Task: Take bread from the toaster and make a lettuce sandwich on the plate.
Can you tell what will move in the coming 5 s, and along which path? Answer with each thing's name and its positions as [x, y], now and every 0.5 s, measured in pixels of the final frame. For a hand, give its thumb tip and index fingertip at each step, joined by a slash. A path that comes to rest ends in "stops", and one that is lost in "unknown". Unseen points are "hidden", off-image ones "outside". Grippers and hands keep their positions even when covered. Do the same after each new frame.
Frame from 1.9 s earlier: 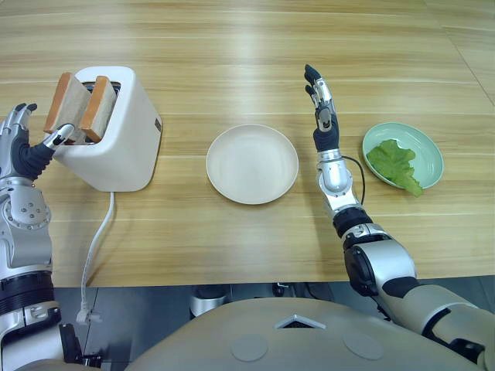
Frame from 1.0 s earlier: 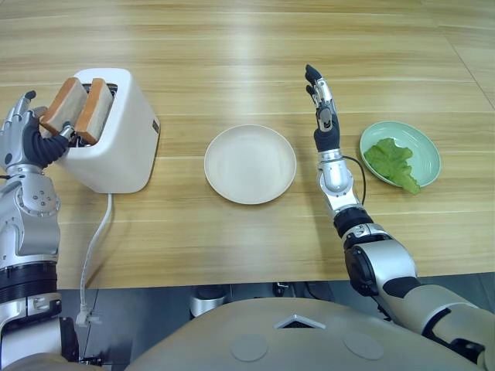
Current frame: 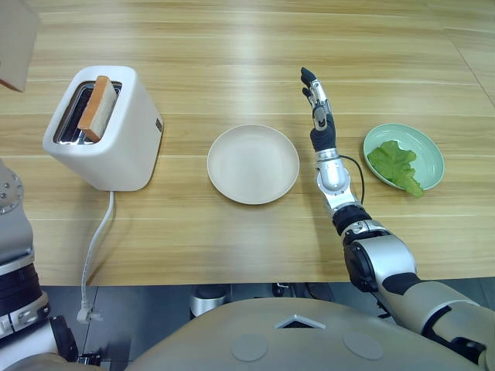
slice of bread: [4, 40] [153, 52] [239, 120] [260, 155] [260, 160] [258, 161] [261, 161] [263, 161] [261, 161] stops
left robot hand: outside [164, 61]/[148, 40] [223, 116]/[220, 102] [246, 145]/[245, 134] [248, 139]/[240, 143] [248, 128]/[232, 151] [234, 107]/[219, 95] [217, 90]/[206, 40] [197, 100]/[193, 53] [189, 108]/[190, 65] [198, 114]/[199, 75]
right robot hand: [319, 109]/[303, 69] [323, 106]/[308, 64] [326, 103]/[311, 62] [326, 101]/[311, 60] [323, 102]/[309, 61] [321, 103]/[307, 61] [347, 99]/[338, 46] [375, 103]/[372, 43] [376, 137]/[386, 97] [378, 159]/[397, 133] [384, 160]/[401, 140]

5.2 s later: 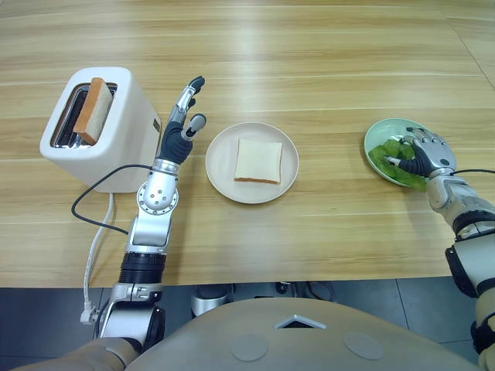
lettuce leaf: [397, 162] [398, 159] [397, 154] [391, 127] [361, 103] [306, 110] [274, 129] [267, 139] [262, 150] [258, 158] [258, 158]
right robot hand: [387, 159]/[401, 142] [394, 158]/[398, 149] [393, 152]/[397, 142] [393, 124]/[398, 112] [365, 100]/[368, 88] [310, 105]/[310, 95] [277, 124]/[274, 114] [268, 133]/[265, 123] [260, 144]/[257, 135] [254, 153]/[251, 145] [254, 155]/[251, 146]

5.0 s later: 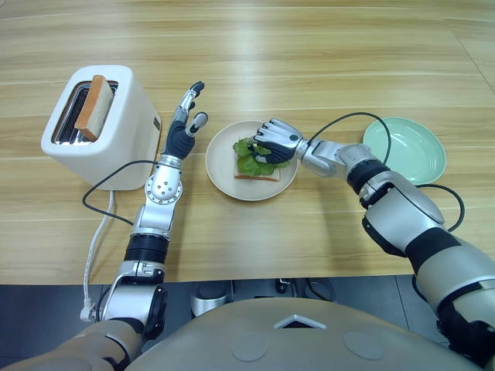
slice of bread: [96, 111] [96, 111] [95, 111] [95, 110] [96, 109] [97, 104] [98, 94] [71, 49] [132, 80] [193, 111] [254, 141]
left robot hand: [204, 115]/[202, 83] [204, 115]/[202, 82] [159, 104]/[132, 52] [99, 100]/[42, 42] [107, 116]/[71, 94] [102, 109]/[82, 96] [99, 96]/[83, 84] [64, 45]/[43, 29] [127, 70]/[112, 58] [190, 95]/[181, 87] [252, 121]/[251, 115]
right robot hand: [254, 155]/[251, 146] [257, 150]/[246, 118] [276, 132]/[266, 80] [305, 105]/[305, 44] [309, 98]/[313, 33] [309, 98]/[315, 28] [307, 100]/[313, 31] [305, 101]/[312, 33] [306, 117]/[304, 50] [307, 133]/[297, 67] [308, 148]/[290, 84]

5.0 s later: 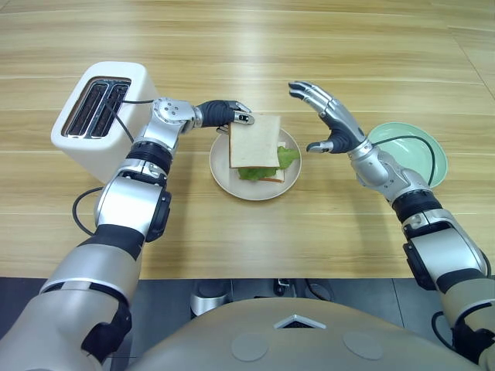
slice of bread: [254, 141] [264, 142] [266, 146] [263, 150] [261, 152] [262, 155] [263, 152] [264, 151] [264, 151] [263, 153] [261, 143]
left robot hand: [252, 121]/[251, 115] [262, 120]/[260, 116] [266, 125]/[264, 121] [263, 131]/[261, 126] [258, 134]/[255, 128] [262, 77]/[254, 37] [249, 51]/[221, 4] [205, 70]/[200, 54] [223, 163]/[227, 154] [217, 213]/[221, 207] [221, 214]/[224, 208]
right robot hand: [308, 148]/[290, 84] [298, 175]/[267, 116] [291, 188]/[258, 136] [281, 189]/[251, 144] [269, 186]/[242, 148] [271, 187]/[246, 152] [276, 176]/[251, 139] [291, 127]/[282, 115] [300, 150]/[297, 145] [288, 207]/[283, 203] [282, 214]/[277, 209]

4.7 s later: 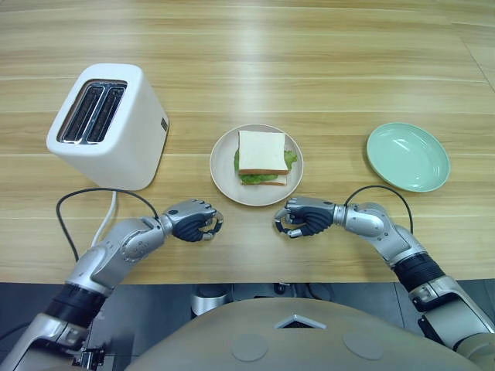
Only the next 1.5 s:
slice of bread: [263, 164] [261, 146] [261, 131] [262, 121]
slice of bread: [263, 153] [261, 137] [260, 122] [262, 111]
lettuce leaf: [263, 163] [261, 146] [261, 130] [264, 119]
beige plate: [257, 165] [255, 148] [255, 133] [258, 123]
left robot hand: [214, 233]/[218, 228] [225, 201]/[229, 195] [229, 176]/[233, 170] [225, 166]/[228, 160]
right robot hand: [284, 230]/[278, 226] [281, 204]/[276, 198] [279, 178]/[276, 172] [278, 159]/[276, 152]

